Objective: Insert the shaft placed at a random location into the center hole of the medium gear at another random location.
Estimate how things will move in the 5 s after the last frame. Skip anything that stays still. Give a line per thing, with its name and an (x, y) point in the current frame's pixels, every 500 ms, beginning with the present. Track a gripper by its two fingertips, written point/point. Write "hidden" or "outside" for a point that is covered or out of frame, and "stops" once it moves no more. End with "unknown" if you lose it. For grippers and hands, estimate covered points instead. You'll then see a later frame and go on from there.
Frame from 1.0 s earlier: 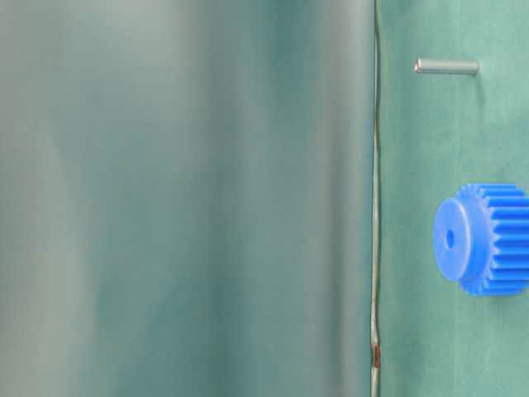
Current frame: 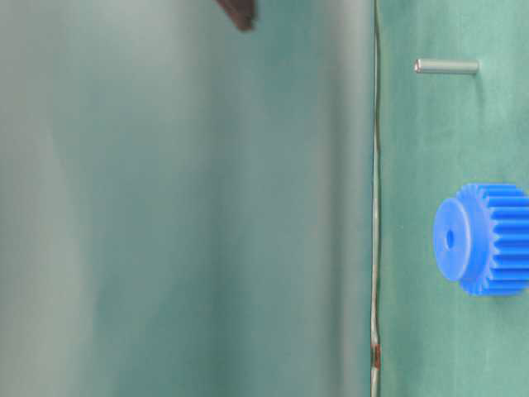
silver metal shaft: (446, 66) (446, 66) (446, 66) (446, 67) (431, 68) (372, 81) (370, 154) (373, 204) (382, 220) (392, 235) (398, 245)
black robot gripper: (247, 30)/(238, 22) (370, 71)/(354, 64) (427, 73)/(405, 63) (428, 75)/(418, 69) (412, 76)/(405, 70) (351, 88)/(345, 83) (348, 162)/(342, 156) (349, 212)/(343, 206) (358, 229)/(352, 222) (367, 245)/(361, 238) (372, 255)/(366, 248)

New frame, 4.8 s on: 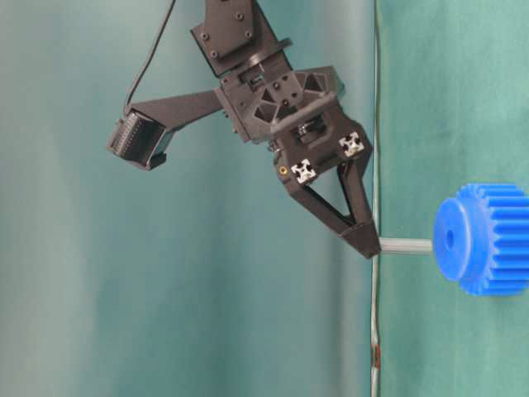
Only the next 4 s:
silver metal shaft: (398, 245) (397, 244) (395, 243) (420, 241) (449, 240) (460, 241) (463, 241) (468, 241) (474, 241)
black robot gripper: (373, 256)/(366, 248) (372, 254)/(365, 247) (371, 253)/(364, 246) (396, 251)/(389, 244) (425, 251)/(417, 244) (435, 253)/(427, 246) (423, 254)/(412, 245) (389, 256)/(371, 242) (359, 257)/(335, 239)

